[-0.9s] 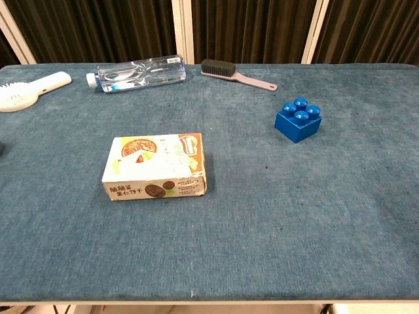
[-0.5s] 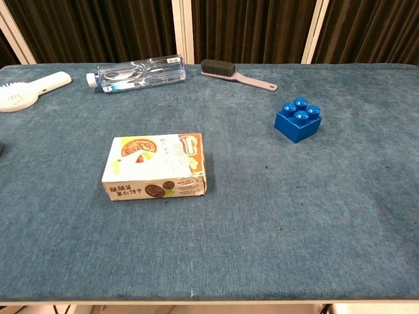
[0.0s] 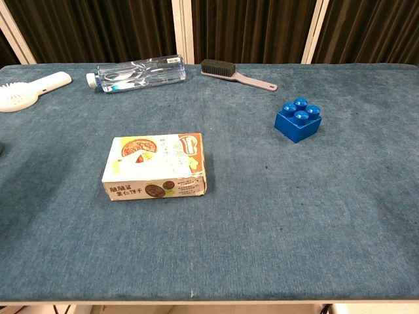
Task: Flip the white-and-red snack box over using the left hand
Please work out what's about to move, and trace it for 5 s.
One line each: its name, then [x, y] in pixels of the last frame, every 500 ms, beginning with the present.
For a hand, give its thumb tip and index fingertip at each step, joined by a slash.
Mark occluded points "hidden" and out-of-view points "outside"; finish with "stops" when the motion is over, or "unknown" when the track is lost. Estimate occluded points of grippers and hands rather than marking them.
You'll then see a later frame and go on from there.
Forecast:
white-and-red snack box: [155, 166] [155, 166] [155, 166] [156, 166] [157, 164] [175, 145] [205, 111] [191, 113] [179, 111] [168, 110] [167, 110]
left robot hand: outside [83, 136]/[120, 56] [154, 175]/[189, 108] [172, 186]/[196, 123] [182, 189]/[199, 129] [202, 165]/[210, 104] [226, 119]/[219, 55] [202, 118]/[200, 60] [184, 125]/[184, 60] [164, 125]/[176, 57] [152, 117]/[178, 41]

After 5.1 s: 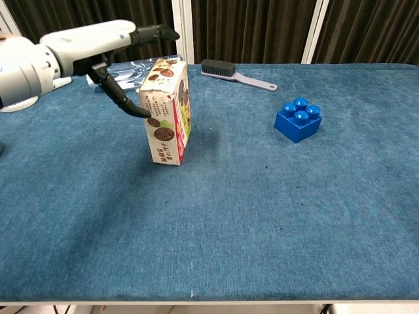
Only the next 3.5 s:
white-and-red snack box: [167, 110] [166, 110] [166, 110] [171, 106] [189, 93] [183, 118] [180, 129] [179, 133]
left robot hand: [150, 116]/[179, 37] [153, 117]/[193, 49] [156, 124]/[195, 66] [160, 115]/[186, 67] [174, 100]/[187, 49] [164, 128]/[174, 74] [134, 128]/[142, 66] outside

